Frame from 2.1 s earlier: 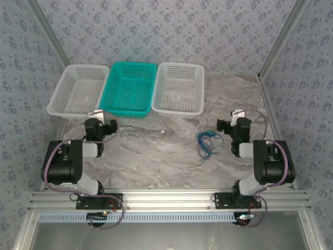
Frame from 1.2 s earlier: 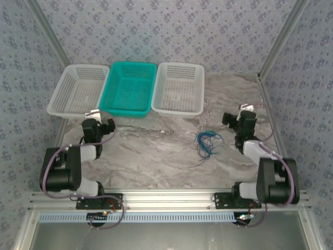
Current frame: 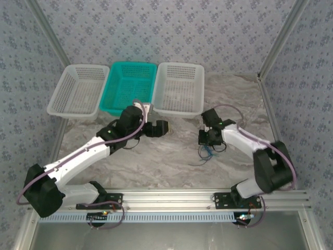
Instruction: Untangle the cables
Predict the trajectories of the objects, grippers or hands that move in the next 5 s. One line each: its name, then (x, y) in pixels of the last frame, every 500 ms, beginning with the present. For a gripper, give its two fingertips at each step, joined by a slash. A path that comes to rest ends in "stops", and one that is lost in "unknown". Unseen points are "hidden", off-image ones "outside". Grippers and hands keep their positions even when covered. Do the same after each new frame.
thin dark cable: (205, 147) (195, 137) (186, 140) (191, 138) (202, 139) (192, 144) (191, 144) (193, 145) (198, 146) (191, 137) (186, 141)
thin dark cable: (207, 143) (196, 133) (188, 135) (197, 138) (221, 149) (210, 150) (210, 149) (218, 148) (219, 139) (204, 123) (197, 125)
thin dark cable: (208, 142) (197, 131) (188, 133) (198, 137) (223, 148) (211, 148) (212, 148) (220, 147) (222, 137) (206, 120) (198, 122)
blue cable: (207, 143) (197, 131) (190, 134) (198, 137) (223, 149) (210, 148) (210, 148) (218, 147) (222, 138) (207, 121) (200, 121)
teal cable: (206, 143) (197, 129) (189, 130) (198, 134) (222, 147) (209, 146) (208, 146) (216, 145) (221, 136) (207, 120) (200, 120)
robot's left gripper: (151, 123)/(167, 125) (170, 116)/(178, 119) (180, 125)/(182, 126) (171, 121)/(171, 121) (163, 119)/(164, 119) (169, 121)/(169, 121) (166, 119)/(166, 119) (129, 120)/(129, 120) (118, 117)/(120, 116) (169, 124)/(177, 133) (189, 122)/(189, 123)
robot's right gripper: (203, 142)/(203, 142) (192, 130)/(192, 130) (182, 135)/(182, 135) (200, 131)/(200, 131) (220, 144)/(223, 146) (210, 128)/(221, 136) (206, 142)/(209, 144) (214, 134)/(214, 134) (225, 133)/(225, 133) (203, 113)/(203, 113) (194, 113)/(195, 113)

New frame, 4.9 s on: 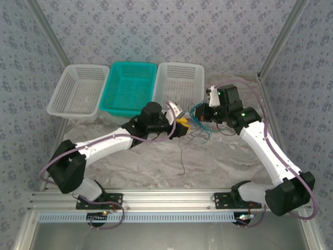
thin dark cable: (187, 141) (181, 141) (162, 125) (154, 122) (158, 117) (171, 97) (180, 88) (183, 87) stops
thin dark cable: (198, 123) (193, 131) (209, 133) (213, 135) (212, 137) (214, 139) (215, 140) (219, 144) (216, 143) (197, 135) (191, 124)
thin dark cable: (199, 120) (195, 129) (212, 134) (217, 136) (216, 136) (219, 137) (220, 137) (221, 138) (216, 134) (197, 130) (193, 119)
blue cable: (200, 120) (197, 128) (217, 139) (223, 142) (223, 140) (225, 141) (225, 142) (223, 141) (215, 132) (195, 126) (190, 115)
teal cable: (200, 119) (197, 125) (215, 137) (220, 140) (219, 138) (220, 140) (221, 141) (222, 139) (214, 126) (190, 119) (185, 107)
robot's left gripper: (187, 122)/(190, 127) (181, 119)/(181, 120) (166, 105)/(166, 105) (138, 92)/(139, 92) (149, 69)/(149, 69) (173, 60)/(179, 62) (153, 66)/(168, 75) (153, 102)/(165, 113) (153, 101)/(165, 113) (157, 105)/(167, 120) (161, 113)/(169, 129)
robot's right gripper: (195, 113)/(195, 113) (199, 120)/(200, 120) (222, 139)/(223, 140) (229, 140)/(236, 149) (222, 115)/(233, 126) (220, 120)/(232, 131) (224, 132)/(235, 145) (223, 145)/(224, 147) (223, 116)/(223, 117) (188, 121)/(189, 121) (190, 110)/(191, 109)

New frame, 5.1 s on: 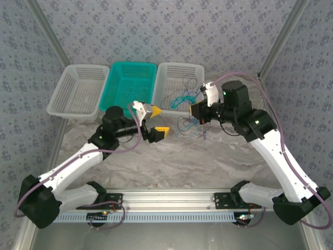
thin dark cable: (191, 121) (190, 115) (202, 116) (226, 129) (230, 132) (224, 124) (221, 124) (219, 130) (193, 148) (182, 146) (176, 140)
thin dark cable: (195, 116) (194, 108) (207, 109) (228, 122) (232, 125) (227, 117) (224, 119) (222, 127) (202, 141) (189, 142) (180, 140)
blue cable: (191, 112) (188, 106) (204, 104) (227, 116) (231, 119) (227, 110) (226, 112) (227, 123) (198, 149) (184, 148) (178, 145)
teal cable: (186, 104) (184, 96) (204, 95) (230, 107) (236, 111) (234, 101) (233, 104) (232, 122) (195, 144) (185, 145) (181, 144)
robot's left gripper: (161, 112)/(169, 128) (173, 111)/(176, 117) (173, 109)/(173, 109) (156, 103)/(156, 103) (169, 117)/(171, 119) (192, 122)/(196, 128) (219, 124)/(222, 129) (214, 120)/(214, 120) (209, 121)/(210, 121) (199, 111)/(199, 111) (187, 108)/(187, 108)
robot's right gripper: (190, 107)/(191, 107) (188, 100)/(189, 99) (206, 95)/(207, 95) (244, 117)/(246, 118) (234, 117)/(235, 117) (235, 102)/(235, 103) (233, 108)/(233, 109) (243, 118)/(246, 127) (228, 127)/(240, 143) (198, 136)/(210, 142) (207, 145)/(209, 147)

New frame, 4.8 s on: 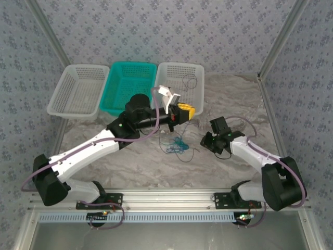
thin dark cable: (177, 143) (174, 135) (171, 141) (163, 136) (160, 125) (153, 116) (166, 121) (221, 154) (219, 146) (199, 148) (195, 148)
thin dark cable: (180, 141) (180, 139) (178, 139) (175, 134) (183, 131) (197, 130) (220, 128) (250, 135) (221, 120) (203, 114) (199, 113)
blue cable: (177, 146) (179, 145) (178, 145) (176, 138) (182, 131) (198, 129) (222, 129) (256, 130) (227, 116) (207, 110) (201, 109)
teal cable: (180, 144) (183, 143) (182, 142) (178, 137) (183, 129) (198, 126) (222, 128) (257, 127) (228, 112) (207, 107) (203, 107)
robot's left gripper: (194, 110)/(194, 110) (182, 109)/(182, 110) (179, 111)/(179, 111) (175, 112)/(175, 112) (134, 101)/(134, 101) (91, 102)/(91, 102) (99, 108)/(99, 108) (85, 106)/(85, 106) (143, 111)/(147, 113) (179, 116)/(182, 120) (190, 110)/(190, 110)
robot's right gripper: (203, 143)/(207, 146) (197, 133)/(207, 134) (185, 147)/(194, 140) (181, 143)/(183, 141) (189, 133)/(189, 133) (207, 134)/(207, 134) (231, 134)/(232, 134) (259, 145)/(259, 145) (231, 123)/(231, 123) (213, 115)/(213, 115) (208, 113)/(208, 113)

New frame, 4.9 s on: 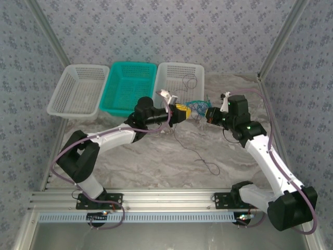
thin dark cable: (196, 148) (193, 149) (174, 123) (165, 107) (168, 104) (172, 101) (175, 99) (178, 97) (178, 97) (178, 97) (182, 96)
thin dark cable: (198, 112) (206, 116) (221, 126) (230, 131) (230, 131) (230, 131) (225, 128) (215, 118) (208, 113) (191, 103) (193, 102)
blue cable: (199, 108) (212, 113) (227, 125) (236, 132) (236, 131) (235, 131) (231, 127) (223, 117) (215, 109) (198, 108) (198, 107)
teal cable: (200, 106) (212, 111) (227, 122) (237, 128) (236, 128) (236, 127) (233, 124) (225, 115) (217, 106) (201, 106) (201, 105)
robot's left gripper: (189, 109)/(190, 111) (182, 111)/(182, 111) (164, 91)/(164, 91) (165, 37)/(165, 38) (171, 4)/(172, 5) (179, 23)/(179, 23) (170, 71)/(181, 72) (183, 48)/(195, 60) (179, 103)/(182, 128) (184, 100)/(193, 119) (187, 105)/(187, 106)
robot's right gripper: (207, 113)/(207, 113) (219, 118)/(219, 118) (238, 137)/(238, 137) (237, 139)/(238, 139) (238, 137)/(238, 137) (238, 137)/(238, 137) (237, 139)/(237, 139) (228, 125)/(228, 125) (221, 117)/(221, 117) (206, 114)/(207, 114) (207, 111)/(207, 111)

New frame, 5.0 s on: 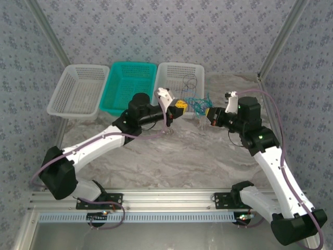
thin dark cable: (193, 102) (206, 110) (173, 107) (173, 90) (167, 84) (170, 90) (175, 97) stops
blue cable: (198, 107) (226, 113) (230, 134) (231, 136) (231, 136) (230, 132) (225, 125) (203, 109) (182, 105) stops
teal cable: (201, 105) (228, 110) (234, 130) (236, 132) (237, 131) (236, 128) (231, 121) (209, 106) (187, 104) (184, 105) (183, 104)
robot's left gripper: (187, 105)/(187, 106) (179, 108)/(179, 108) (167, 97)/(167, 98) (161, 75)/(161, 76) (174, 40)/(174, 40) (177, 61)/(179, 62) (162, 68)/(174, 72) (167, 88)/(176, 100) (176, 99)/(179, 104) (174, 100)/(177, 103) (175, 102)/(176, 103)
robot's right gripper: (207, 111)/(207, 111) (232, 121)/(232, 121) (238, 146)/(238, 146) (238, 145)/(238, 145) (239, 144)/(239, 144) (238, 145)/(239, 145) (234, 132)/(234, 132) (210, 111)/(210, 111) (190, 112)/(190, 112) stops

